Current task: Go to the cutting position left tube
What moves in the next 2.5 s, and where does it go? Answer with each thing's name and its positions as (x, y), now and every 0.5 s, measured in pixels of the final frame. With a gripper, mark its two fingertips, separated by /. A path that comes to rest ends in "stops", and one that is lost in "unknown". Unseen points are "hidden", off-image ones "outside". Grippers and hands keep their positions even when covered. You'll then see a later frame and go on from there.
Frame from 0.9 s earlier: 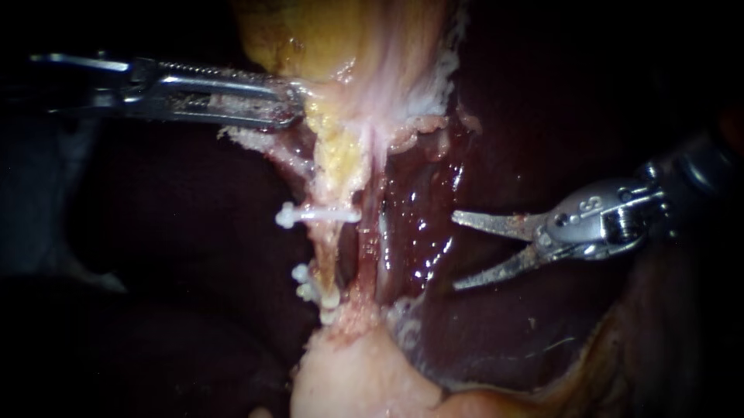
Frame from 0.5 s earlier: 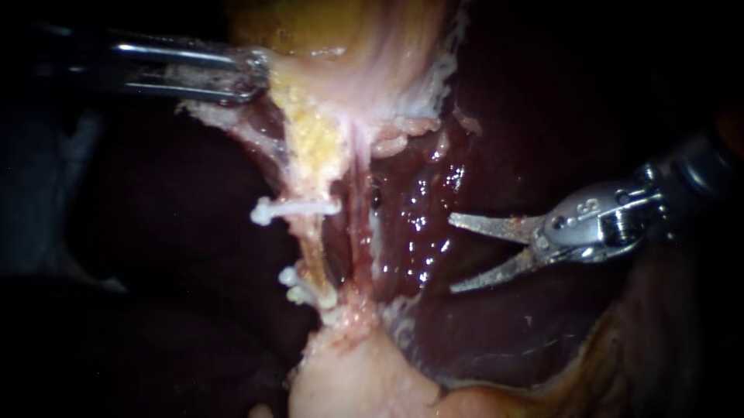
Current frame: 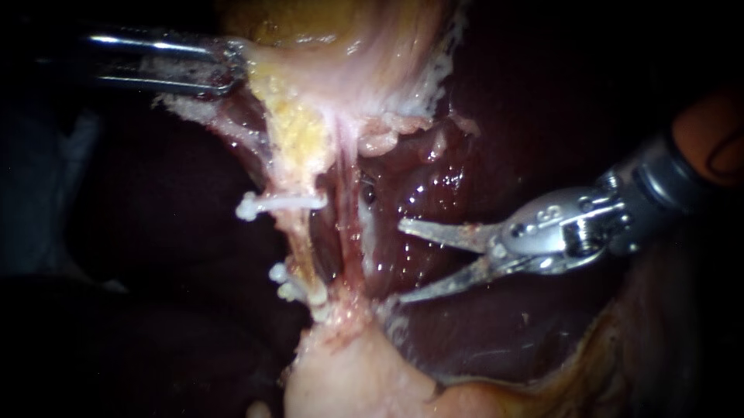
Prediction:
tissue tube with white clips: (298, 206) (298, 206) (298, 206) (296, 207) (291, 212) (283, 220)
right gripper: (399, 225)/(398, 300) (324, 229)/(316, 301) (311, 222)/(300, 290) (277, 222)/(268, 286) (230, 232)/(224, 295) (206, 242)/(198, 308)

